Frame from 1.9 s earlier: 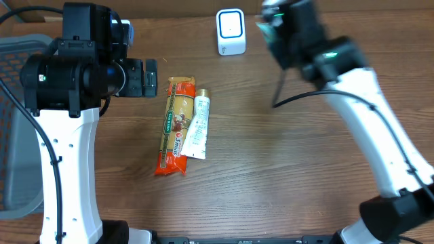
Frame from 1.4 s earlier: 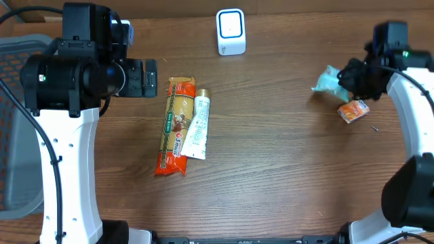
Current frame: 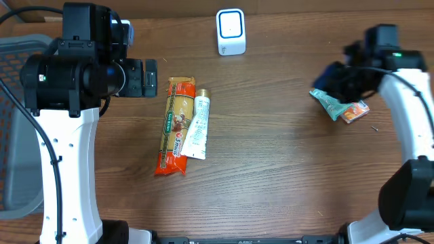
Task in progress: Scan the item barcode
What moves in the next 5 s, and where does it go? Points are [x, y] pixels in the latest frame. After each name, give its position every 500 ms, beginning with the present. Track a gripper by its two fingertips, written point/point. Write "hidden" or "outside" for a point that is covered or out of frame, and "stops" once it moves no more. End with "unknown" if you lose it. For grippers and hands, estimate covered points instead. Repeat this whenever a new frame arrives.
white tube with gold cap: [197, 125] [197, 125] [197, 126] [196, 126] [195, 127] [204, 128] [219, 130] [234, 131] stops
robot's right gripper: [312, 85]/[325, 91] [226, 102]/[241, 102] [196, 118]/[212, 115] [197, 126]/[212, 126] [191, 133]/[206, 133] [198, 135]/[199, 135] [239, 134]/[239, 134] [228, 132]/[234, 128] [237, 127]/[252, 122] [237, 129]/[252, 125] [228, 136]/[236, 135]

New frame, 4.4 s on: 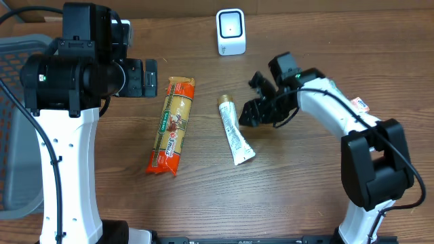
white tube with gold cap: [234, 131] [231, 131] [229, 130] [228, 132] [237, 124] [251, 114] [255, 95] [245, 34] [244, 17] [248, 26] [250, 30]
robot's right gripper: [241, 123]/[257, 119] [227, 136]/[237, 135] [225, 134]/[237, 134] [225, 136]/[225, 136] [237, 121]/[238, 121] [253, 115]/[254, 115] [255, 108]/[256, 108] [246, 45]/[247, 44] [251, 21]/[252, 20] [256, 31]/[256, 30] [256, 35]/[256, 34]

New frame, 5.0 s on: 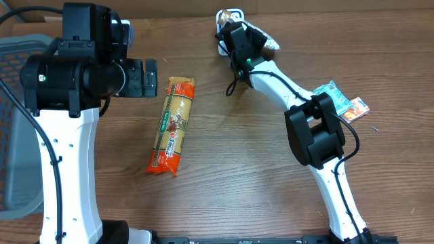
white tube with gold cap: [250, 30] [259, 42] [282, 59] [311, 81] [319, 102] [321, 110] stops
orange spaghetti pack: [172, 126] [172, 126] [172, 126] [172, 126] [172, 126] [172, 126] [172, 126] [172, 126] [172, 126] [201, 129] [239, 132]
robot's right gripper: [256, 35]/[256, 34] [256, 46]/[256, 46] [285, 75]/[286, 74] [315, 90]/[315, 90] [321, 111]/[334, 121] [320, 76]/[337, 86] [235, 78]/[253, 80] [184, 114]/[202, 115] [176, 121]/[191, 122] [182, 122]/[183, 122] [232, 122]/[232, 122]

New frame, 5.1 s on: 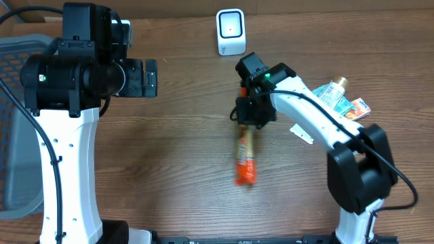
orange spaghetti pack: [246, 133] [247, 144] [239, 146] [239, 146] [240, 146] [240, 146] [248, 138] [251, 133] [245, 138] stops
robot's right gripper: [246, 123]/[246, 123] [234, 139]/[236, 138] [208, 128]/[230, 120] [242, 117]/[266, 115] [240, 141]/[263, 138] [244, 151]/[262, 148] [250, 149]/[250, 149] [259, 140]/[259, 140] [233, 156]/[243, 150] [229, 140]/[252, 130] [239, 148]/[264, 138]

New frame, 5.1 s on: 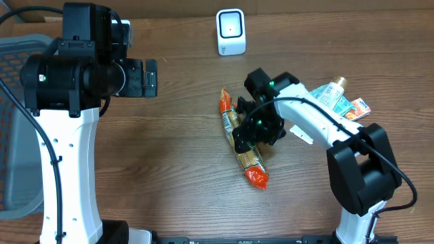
orange spaghetti pack: [242, 140] [242, 140] [240, 134] [241, 97] [265, 70] [272, 66] [266, 53] [260, 39] [255, 29] stops
robot's right gripper: [239, 153]/[263, 142] [245, 160]/[255, 155] [249, 156]/[252, 155] [241, 115]/[244, 114] [259, 95]/[261, 95] [271, 85]/[275, 85] [266, 40]/[271, 38] [270, 28]/[273, 25] [272, 39]/[275, 36] stops

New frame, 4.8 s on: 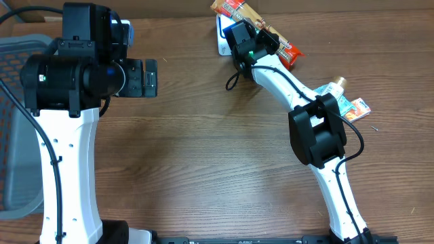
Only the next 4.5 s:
white tube with gold cap: [321, 110] [321, 110] [321, 110] [321, 110] [321, 110] [321, 110] [320, 110] [310, 107] [303, 105] [303, 104]
orange spaghetti pack: [258, 31] [254, 30] [253, 29] [260, 30] [272, 34] [334, 46] [358, 78] [339, 105] [331, 111] [330, 111]
robot's right gripper: [274, 41]/[277, 38] [273, 39]/[275, 36] [268, 37]/[270, 34] [270, 38]/[272, 35] [262, 52]/[265, 48] [350, 60]/[356, 60] [349, 93]/[352, 95] [328, 117]/[339, 124] [329, 106]/[350, 121] [344, 106]/[371, 115]

